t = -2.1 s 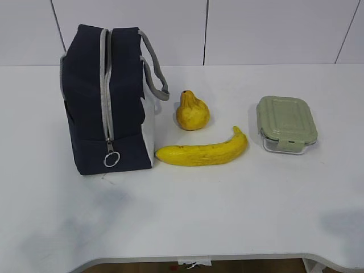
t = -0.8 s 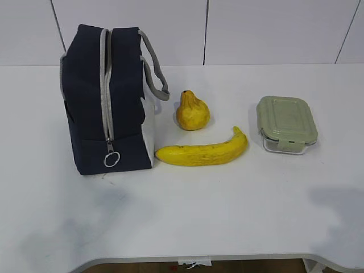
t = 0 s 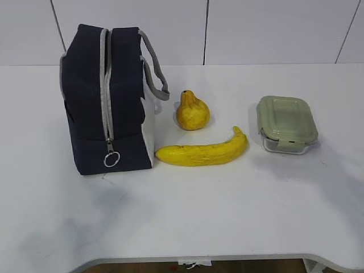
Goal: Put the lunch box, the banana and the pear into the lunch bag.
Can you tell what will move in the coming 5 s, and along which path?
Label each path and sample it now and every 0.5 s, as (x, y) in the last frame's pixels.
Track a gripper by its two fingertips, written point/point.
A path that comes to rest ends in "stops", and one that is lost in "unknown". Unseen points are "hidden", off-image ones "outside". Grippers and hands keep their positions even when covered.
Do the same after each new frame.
lunch box with green lid: (287, 124) (287, 124) (287, 124) (287, 124) (287, 124) (287, 124) (287, 124) (287, 124) (286, 124) (277, 124) (272, 124)
robot's right gripper: outside (332, 106)/(350, 112) (353, 99)/outside (355, 115)/outside (346, 113)/outside (329, 108)/(344, 124) (319, 107)/(331, 124) (313, 113)/(324, 130) (305, 112)/(315, 128) (286, 117)/(296, 132) (280, 117)/(290, 133)

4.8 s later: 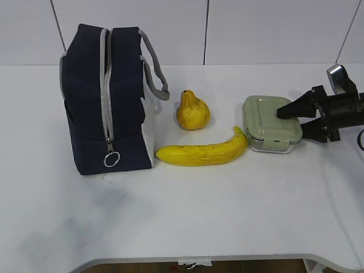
navy lunch bag: (108, 101) (108, 101) (108, 101) (108, 101) (108, 101) (108, 101) (108, 101) (108, 101) (108, 102) (107, 105) (106, 109)
lunch box with green lid: (272, 123) (272, 124) (271, 124) (271, 124) (282, 95) (270, 63) (223, 42) (177, 27) (150, 16) (136, 16) (123, 28)
robot's left gripper: outside outside outside outside outside outside outside (33, 51)/(49, 40) (68, 57)/(81, 46) (81, 66)/(81, 66) (81, 68)/(82, 68)
robot's right gripper: (280, 118)/(290, 133) (281, 118)/(288, 130) (282, 118)/(288, 129) (283, 118)/(290, 129) (295, 87)/(303, 100) (293, 53)/(300, 69) (235, 35)/(244, 51) (186, 13)/(196, 32) outside/(179, 18) outside/(158, 8) (130, 11)/(143, 30)

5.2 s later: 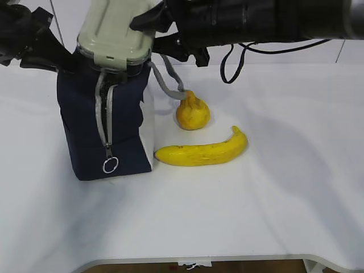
navy lunch bag: (106, 111) (101, 103) (97, 102) (91, 107) (89, 113) (90, 117) (89, 116) (88, 115) (86, 114) (84, 114) (83, 115)
lunch box with green lid: (117, 34) (131, 61) (113, 83) (103, 93) (101, 105) (102, 114) (98, 118) (94, 120) (90, 122) (87, 123) (86, 123)
robot's left gripper: (81, 69)/(82, 69) (62, 62)/(63, 62) (68, 49)/(68, 49) (61, 69)/(62, 68) (65, 79)/(65, 79) (65, 79)/(65, 79) (65, 79)/(65, 79) (65, 79)/(65, 79) (62, 82)/(63, 82) (58, 88)/(58, 88) (56, 90)/(57, 89)
robot's right gripper: (135, 27)/(147, 44) (141, 51)/(156, 63) (112, 70)/(129, 80) (103, 77)/(119, 87) (104, 101)/(119, 111) (105, 110)/(120, 120) (97, 106)/(118, 120) (105, 92)/(131, 101) (127, 72)/(156, 77) (158, 67)/(189, 71) (186, 92)/(219, 101)

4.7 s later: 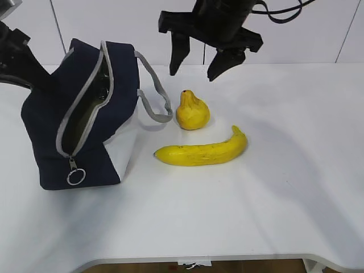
yellow banana: (202, 153) (202, 153) (202, 153) (202, 153) (199, 155) (198, 157) (202, 154) (213, 130) (219, 80) (180, 40) (111, 43)
robot's left gripper: (56, 90)/(57, 89) (56, 90)/(57, 89) (56, 90)/(57, 90) (56, 90)/(57, 90) (56, 90)/(56, 90) (55, 91)/(56, 90) (55, 91)/(56, 90) (55, 91)/(56, 91) (55, 91)/(56, 91) (58, 88)/(59, 87) (62, 83)/(63, 82)
robot's right gripper: (175, 73)/(208, 78) (192, 94)/(224, 107) (195, 117)/(223, 131) (196, 129)/(219, 143) (198, 139)/(220, 153) (195, 152)/(216, 166) (199, 155)/(212, 163) (218, 124)/(231, 131) (220, 73)/(236, 77) (176, 39)/(193, 44) (107, 39)/(123, 49)

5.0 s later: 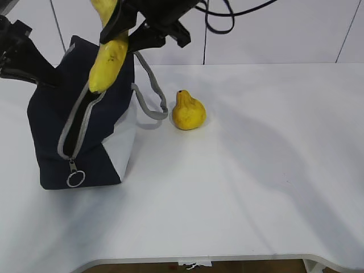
navy lunch bag: (84, 114) (87, 112) (90, 110) (92, 108) (92, 107) (91, 106) (89, 108) (87, 109) stops
lunch box with green lid: (85, 123) (88, 123) (90, 122) (93, 121) (93, 121) (92, 121) (90, 122) (88, 122) stops
yellow banana: (111, 43) (107, 61) (104, 77) (110, 85) (109, 89) (107, 92) (102, 94) (98, 96) (95, 97) stops
yellow pear: (188, 112) (188, 112) (188, 112) (188, 112) (188, 112) (188, 112) (188, 112) (188, 112) (188, 112) (186, 110) (180, 92)
robot's left gripper: (62, 83)/(63, 82) (67, 76)/(67, 76) (70, 71)/(70, 70) (70, 66)/(71, 66) (70, 67)/(70, 66) (70, 66)/(71, 65) (67, 72)/(67, 71) (67, 72)/(67, 71) (64, 76)/(64, 75) stops
robot's right gripper: (107, 39)/(123, 49) (91, 57)/(105, 68) (102, 78)/(116, 87) (97, 84)/(125, 97) (105, 33)/(135, 42) (145, 27)/(174, 28) (169, 67)/(197, 63) (171, 92)/(197, 87) (172, 105)/(197, 100) (177, 104)/(196, 100) (177, 91)/(190, 89)

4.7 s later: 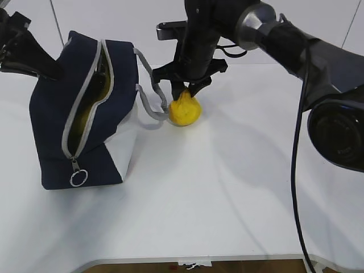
navy lunch bag: (85, 110) (85, 110) (85, 110) (88, 108) (92, 105) (94, 104) (95, 104) (95, 104) (107, 106) (123, 108) (170, 103)
lunch box with green lid: (86, 123) (86, 123) (86, 123) (89, 122) (93, 120) (95, 120) (95, 119) (95, 119) hidden hidden hidden
yellow banana: (94, 98) (94, 99) (93, 99) (98, 98) (105, 94) (108, 92) (110, 89) (110, 89) (124, 90) (144, 93) (187, 84)
yellow pear: (185, 109) (177, 79) (169, 50) (131, 52) (106, 78) (104, 106) (105, 117) (105, 118) (116, 118) (131, 118) (164, 117)
robot's left gripper: (64, 76)/(64, 75) (64, 76)/(64, 75) (64, 75)/(64, 74) (66, 69)/(67, 69) (71, 64)/(71, 63) (71, 62)/(72, 62) (71, 62)/(72, 62) (71, 62)/(72, 62) (71, 62)/(72, 62) (97, 68)/(97, 68) (140, 57)/(141, 57)
robot's right gripper: (178, 97)/(192, 94) (179, 74)/(192, 72) (175, 29)/(191, 29) (127, 13)/(144, 20) (112, 66)/(128, 70) (106, 79)/(129, 84) (118, 52)/(146, 56) (136, 64)/(163, 65) (143, 85)/(159, 85) (160, 72)/(160, 72) (221, 51)/(221, 51)

